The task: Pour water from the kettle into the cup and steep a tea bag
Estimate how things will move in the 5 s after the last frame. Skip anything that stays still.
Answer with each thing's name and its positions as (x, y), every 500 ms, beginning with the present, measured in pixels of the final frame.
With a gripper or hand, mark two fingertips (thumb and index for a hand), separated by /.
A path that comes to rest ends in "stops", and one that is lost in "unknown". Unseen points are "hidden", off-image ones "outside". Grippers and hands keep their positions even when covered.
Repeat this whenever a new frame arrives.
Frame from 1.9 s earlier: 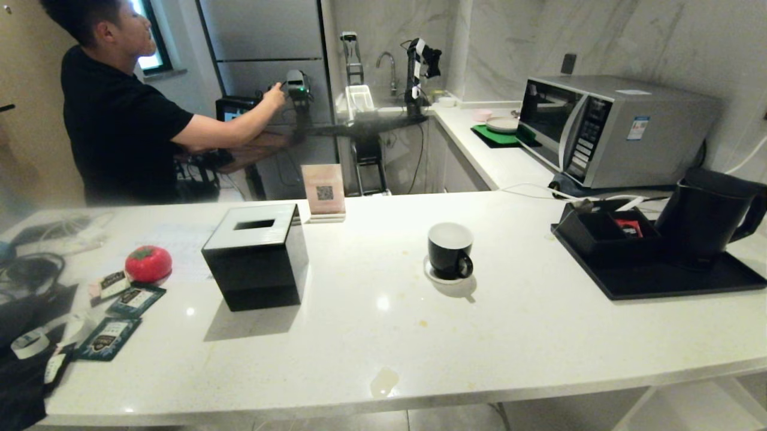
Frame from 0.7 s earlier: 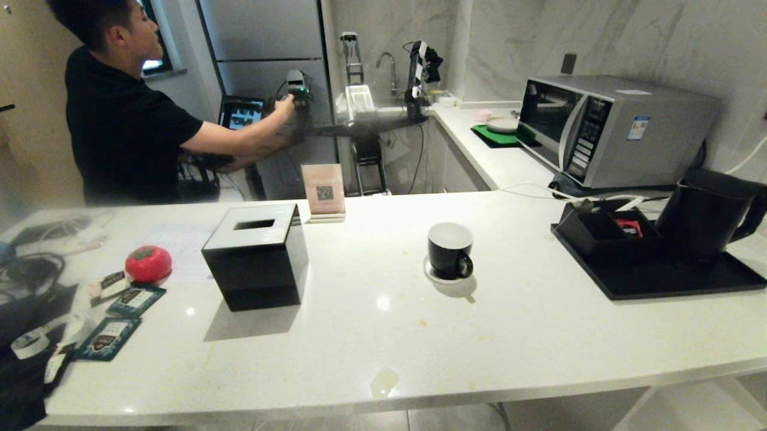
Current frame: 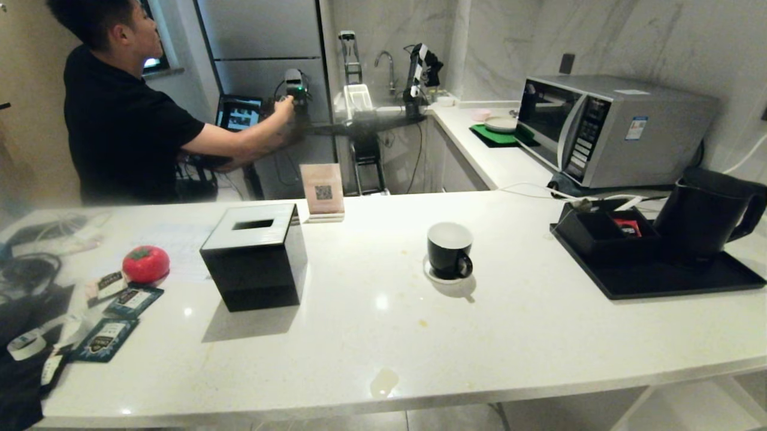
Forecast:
black electric kettle: (707, 215) (668, 215) (624, 216) (590, 217) (575, 217) (561, 218) stops
hand on the right: (290, 96)/(295, 101) (272, 101)/(278, 104) (222, 93)/(230, 88) (187, 87)/(196, 78) (186, 90)/(194, 84) (185, 92)/(192, 89) (187, 95)/(194, 94) (191, 98)/(198, 98) (198, 100)/(204, 102) (205, 103)/(211, 106) (212, 106)/(217, 110)
robot's right gripper: outside outside outside outside outside outside outside outside outside outside (650, 280)/(652, 280)

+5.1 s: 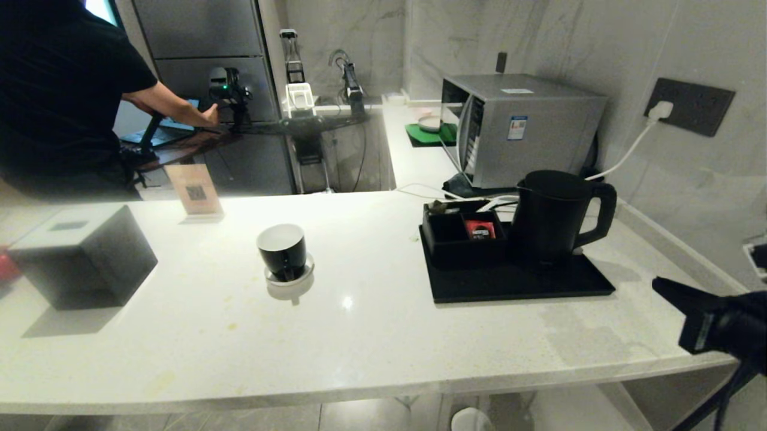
hand on the right: (213, 107)/(218, 110) (198, 94)/(205, 98) (183, 82)/(191, 85) (188, 93)/(196, 94) (195, 101)/(206, 102) (202, 106)/(215, 107) (207, 110)/(219, 113) (210, 113)/(222, 116) (213, 115)/(225, 119) (209, 108)/(220, 109) (199, 96)/(209, 95)
robot's right gripper: (640, 275)/(641, 275) (607, 253)/(636, 252) (592, 228)/(639, 229) (599, 220)/(653, 223) (595, 216)/(649, 220) (588, 211)/(642, 214) (582, 204)/(634, 207) (578, 199)/(629, 202) (579, 191)/(629, 195) (575, 188)/(624, 191) (573, 187)/(622, 190)

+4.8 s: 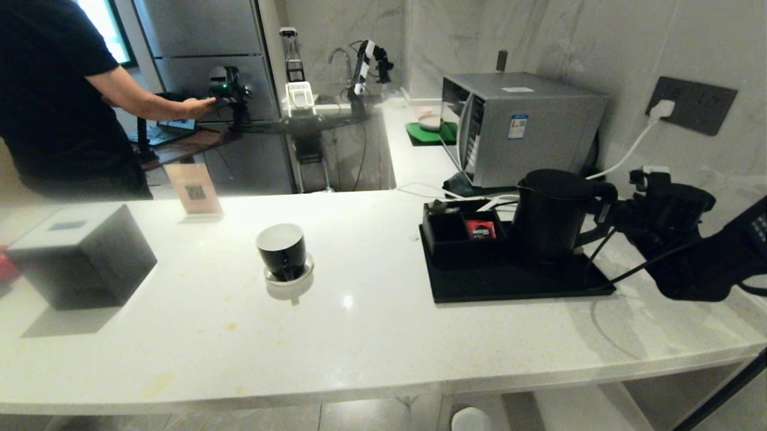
black electric kettle: (556, 218) (557, 218) (563, 215) (563, 217) (565, 219) (569, 215) (575, 212) (583, 207) (596, 204) stops
hand on the right: (205, 101)/(216, 99) (190, 91)/(198, 90) (185, 97)/(191, 97) (179, 97)/(186, 106) (185, 104)/(192, 111) (191, 107)/(196, 114) (187, 101)/(192, 107) (169, 80)/(178, 84) (175, 87)/(183, 96) (175, 100)/(186, 106) (178, 114)/(191, 120)
robot's right gripper: (573, 188)/(622, 191) (575, 186)/(620, 189) (590, 186)/(606, 187) (590, 188)/(603, 188) (591, 187)/(604, 188) (598, 181)/(612, 182) (605, 178)/(620, 179) (617, 168)/(634, 169) (635, 162)/(653, 163) (650, 156)/(669, 157) (642, 159)/(660, 160)

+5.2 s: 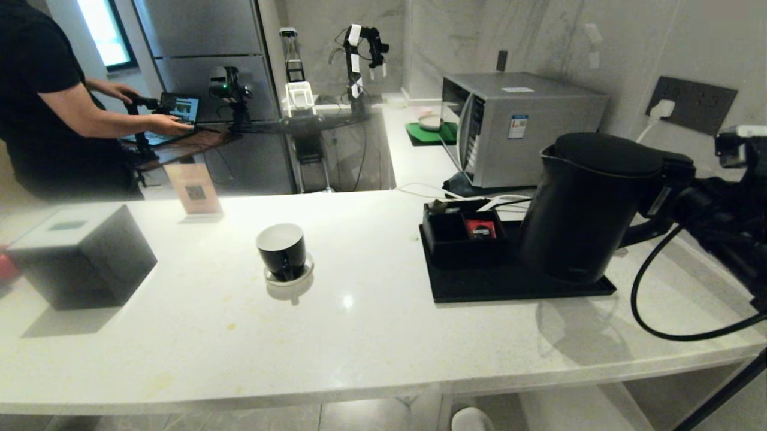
black electric kettle: (593, 205) (573, 208) (562, 212) (555, 216) (547, 220) (546, 220) (547, 218) (548, 216) (549, 215) (545, 216) (534, 218)
hand on the right: (180, 120)/(194, 127) (179, 129)/(192, 135) (181, 135)/(194, 142) (183, 137)/(196, 144) (186, 139)/(198, 147) (193, 139)/(205, 145) (201, 136)/(213, 141) (209, 134)/(221, 138) stops
robot's right gripper: (631, 158)/(650, 159) (613, 159)/(631, 159) (600, 165)/(617, 165) (587, 167)/(604, 167) (579, 172)/(595, 171) (578, 172)/(594, 172) (579, 171)/(595, 171) (582, 165)/(598, 165) (584, 164)/(600, 164) (580, 164)/(596, 164) (567, 166)/(583, 166)

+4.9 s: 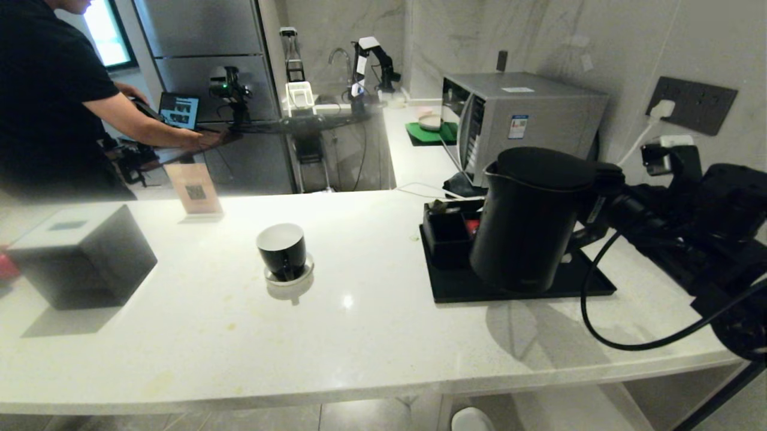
black electric kettle: (535, 218) (529, 221) stops
hand on the right: (212, 134)/(224, 138) (212, 134)/(224, 138) (212, 134)/(224, 138) (211, 133)/(223, 138) (205, 129)/(215, 134) (191, 118)/(197, 124) (186, 104)/(191, 111) (192, 98)/(199, 103) (217, 109)/(223, 116) (236, 113)/(242, 119) (237, 113)/(241, 121)
hand on the left: (135, 99)/(147, 101) (135, 99)/(147, 101) (135, 99)/(147, 101) (135, 99)/(147, 101) (134, 99)/(146, 101) outside (113, 96)/(121, 96) (114, 101)/(123, 101) (138, 102)/(146, 105) (165, 103)/(173, 105) (174, 104)/(182, 103)
robot's right gripper: (568, 166)/(584, 166) (560, 169)/(576, 168) (552, 170)/(567, 169) stops

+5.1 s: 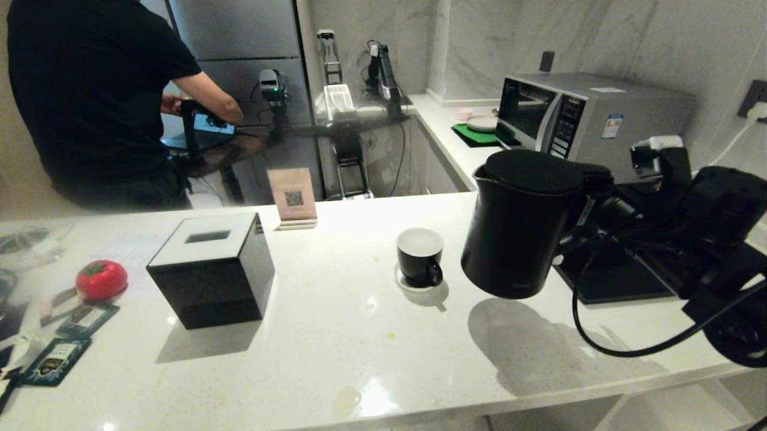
hand on the right: (237, 114)/(241, 122) (239, 114)/(242, 122) (241, 113)/(244, 121) (244, 114)/(246, 123) (244, 113)/(248, 121) (241, 105)/(245, 113) (229, 90)/(235, 97) (230, 88)/(237, 95) (233, 90)/(240, 95) (236, 89)/(244, 91) (237, 75)/(246, 77)
hand on the left: (176, 104)/(185, 103) (180, 105)/(190, 102) (186, 107)/(197, 102) (189, 107)/(201, 103) (190, 107)/(202, 103) (188, 105)/(200, 101) outside outside outside outside outside
robot's right gripper: (553, 168)/(568, 167) (549, 172)/(564, 171) (546, 175)/(562, 174) (550, 167)/(566, 166) (564, 163)/(580, 163) (564, 162)/(580, 162) (559, 159)/(574, 158) (547, 160)/(563, 157) (538, 155)/(553, 150) (531, 158)/(545, 154) (527, 161)/(541, 155)

